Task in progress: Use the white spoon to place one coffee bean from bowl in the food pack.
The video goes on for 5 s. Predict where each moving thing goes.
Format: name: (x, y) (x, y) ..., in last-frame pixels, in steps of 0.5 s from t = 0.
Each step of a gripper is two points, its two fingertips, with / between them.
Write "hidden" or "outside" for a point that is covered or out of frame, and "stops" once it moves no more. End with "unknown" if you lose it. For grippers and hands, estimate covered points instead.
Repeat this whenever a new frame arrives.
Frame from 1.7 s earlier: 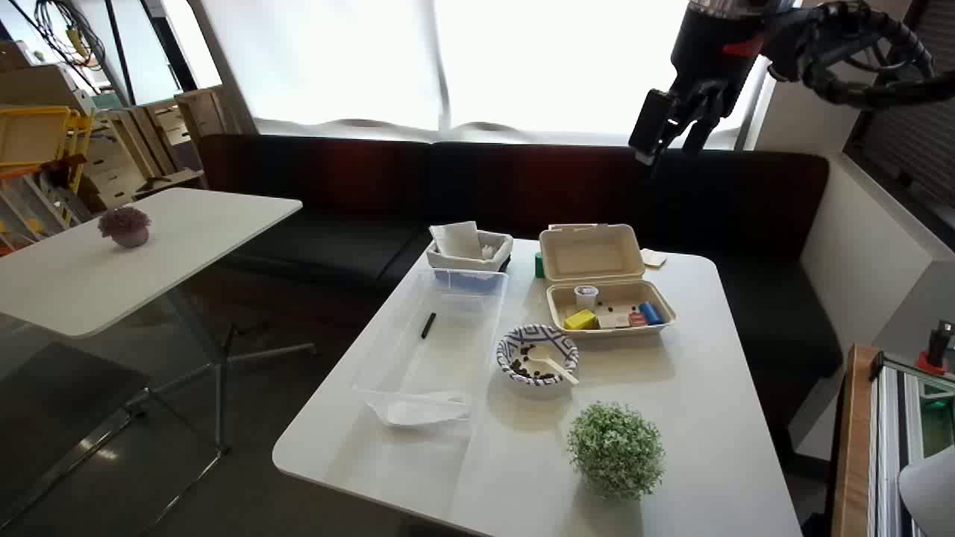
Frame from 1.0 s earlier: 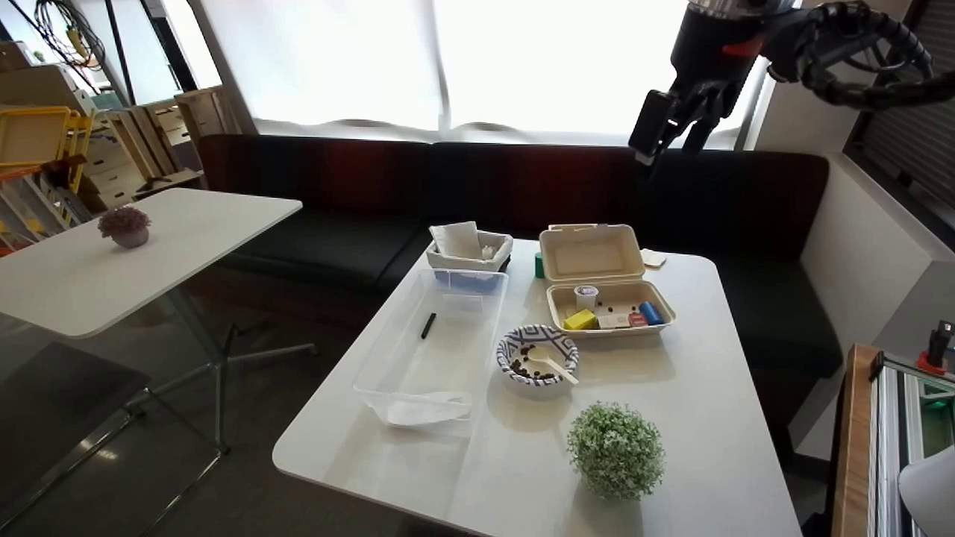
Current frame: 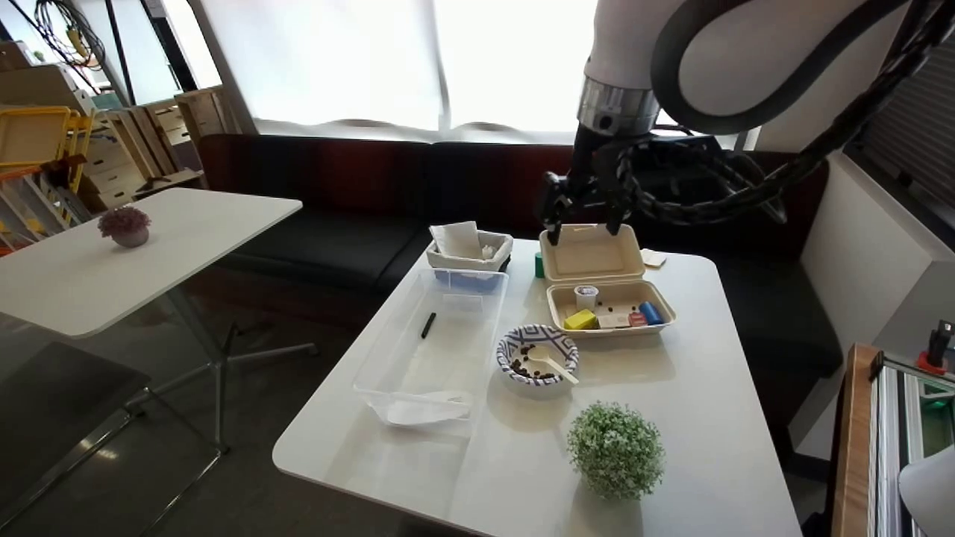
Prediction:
gripper: (609, 231)/(555, 241) (583, 279)/(532, 290) (585, 271)/(536, 285) (582, 311)/(535, 328) (575, 340)/(529, 355) (574, 346)/(529, 361) (567, 353)/(526, 366) (561, 362)/(532, 371) (553, 364)/(541, 368) (549, 364)/(542, 367) (548, 370)/(542, 373)

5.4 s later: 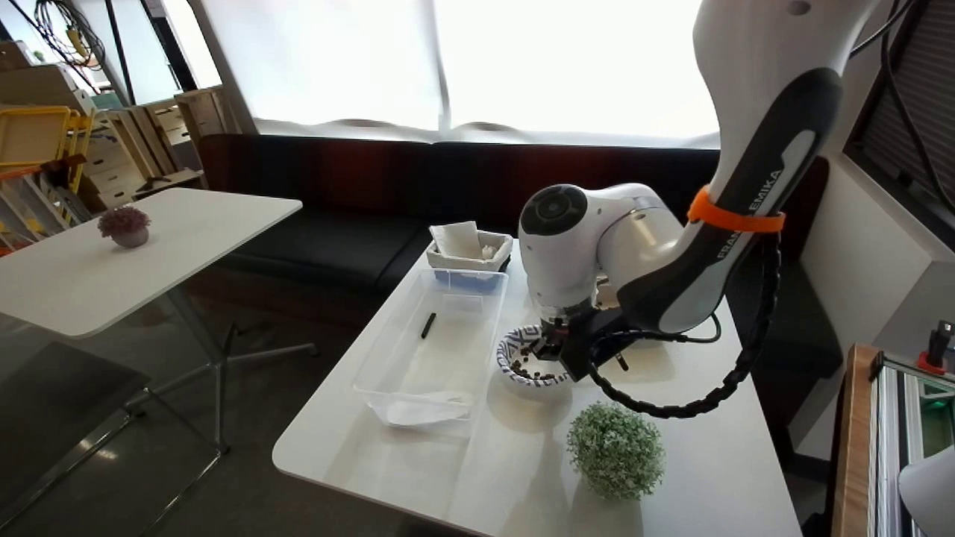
white plastic spoon: (555, 354) (558, 351) (558, 362) (551, 363) (545, 364) (547, 365) (545, 364) (541, 362) (538, 360) (531, 357) (525, 357)
patterned paper bowl: (537, 359) (537, 359) (537, 359) (537, 359) (537, 359) (537, 359) (534, 360) (531, 361) (527, 362) (519, 360) (512, 359)
black marker: (428, 325) (428, 325) (428, 325) (428, 325) (428, 325) (428, 325) (427, 325) (425, 325) (424, 325) (415, 325) (408, 325)
coffee bean: (525, 358) (525, 358) (525, 358) (524, 357) (522, 355) (522, 355) (518, 356) (513, 357) (508, 358) (499, 356) (494, 356)
gripper: (572, 351)/(566, 356) (564, 337)/(561, 343) (566, 350)/(565, 357) (564, 349)/(562, 355) (552, 349)/(551, 356) (552, 353)/(552, 360) (547, 354)/(547, 361) (539, 353)/(539, 360) (535, 356)/(535, 363) (526, 356)/(525, 363) (517, 356)/(516, 362)

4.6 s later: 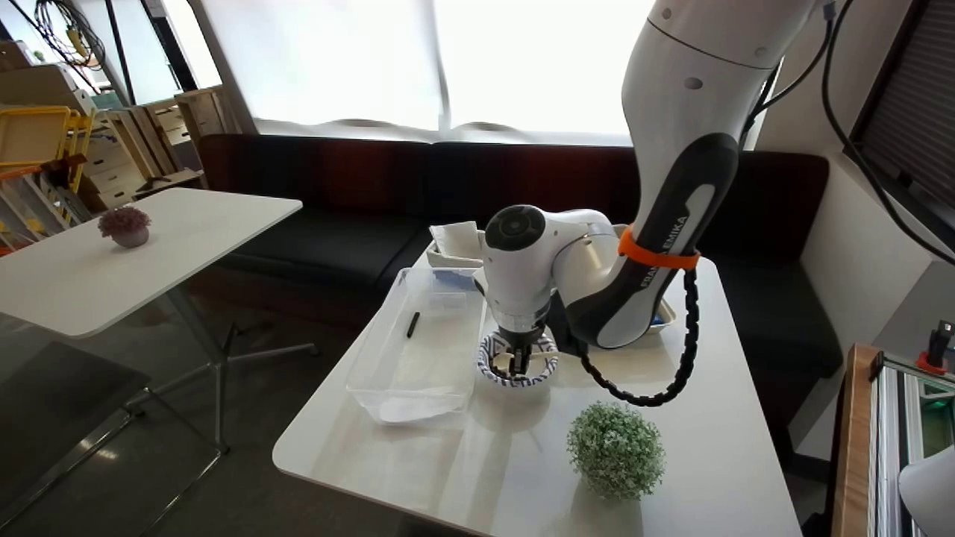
white plastic spoon: (530, 357) (524, 357) (519, 358) (515, 357) (516, 355) (517, 355) (521, 355) (536, 343) (557, 317) (565, 309) (586, 308)
coffee bean: (497, 355) (494, 357) (490, 358) (488, 359) (489, 358) (489, 358) (492, 358) (509, 346) (532, 317) (541, 307) (563, 306)
gripper: (523, 356)/(522, 362) (515, 356)/(514, 363) (508, 358)/(507, 364) (507, 358)/(506, 364) (509, 356)/(508, 361) (508, 356)/(507, 362) (510, 357)/(510, 363) (529, 347)/(528, 353) (559, 316)/(556, 321) (564, 312)/(561, 316) (578, 312)/(574, 316)

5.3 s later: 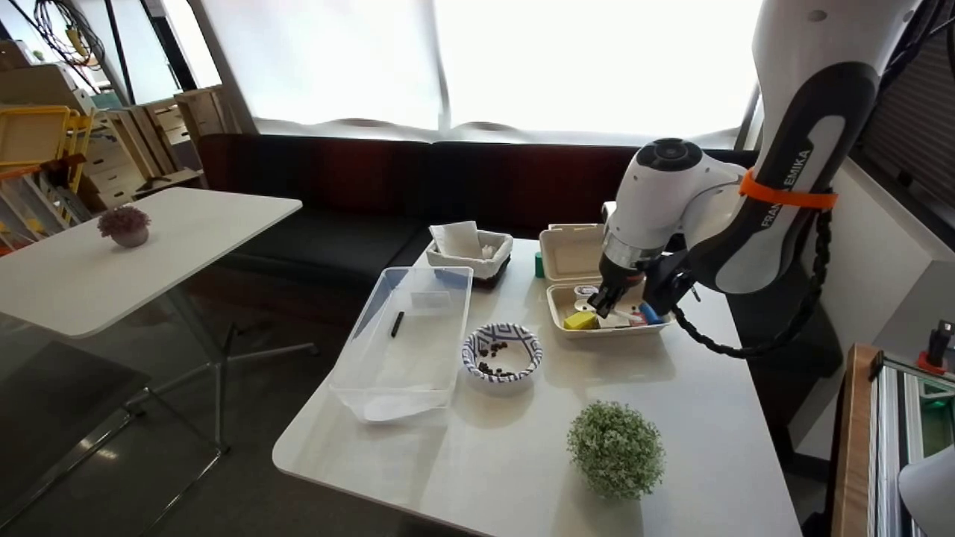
white plastic spoon: (606, 307) (634, 298) (639, 295) (631, 292) hidden (616, 303) (595, 276) (559, 287) (536, 328) (524, 341) (519, 347)
coffee bean: (583, 304) (612, 296) (618, 291) hidden hidden hidden (610, 303) (610, 303) hidden hidden hidden
gripper: (605, 311)/(601, 315) (634, 300)/(630, 304) (653, 297)/(648, 301) (654, 277)/(650, 282) (660, 262)/(658, 269) (639, 278)/(637, 285) (606, 264)/(603, 270) (557, 286)/(553, 291) (533, 326)/(530, 332) (521, 342)/(519, 348) (519, 342)/(516, 348)

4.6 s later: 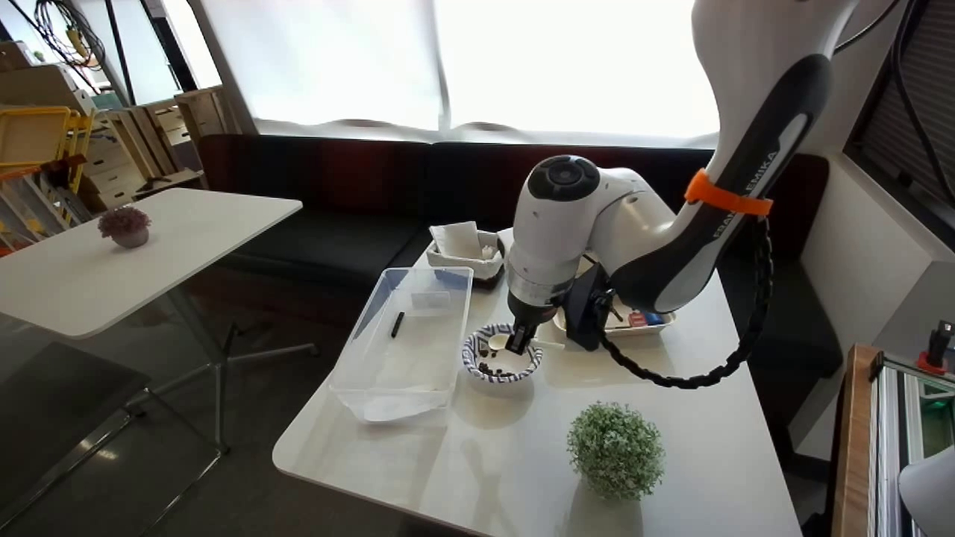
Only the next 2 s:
gripper: (522, 341)/(520, 347) (518, 343)/(515, 349) (511, 350)/(509, 356) (520, 334)/(510, 359) (559, 310)/(538, 344)

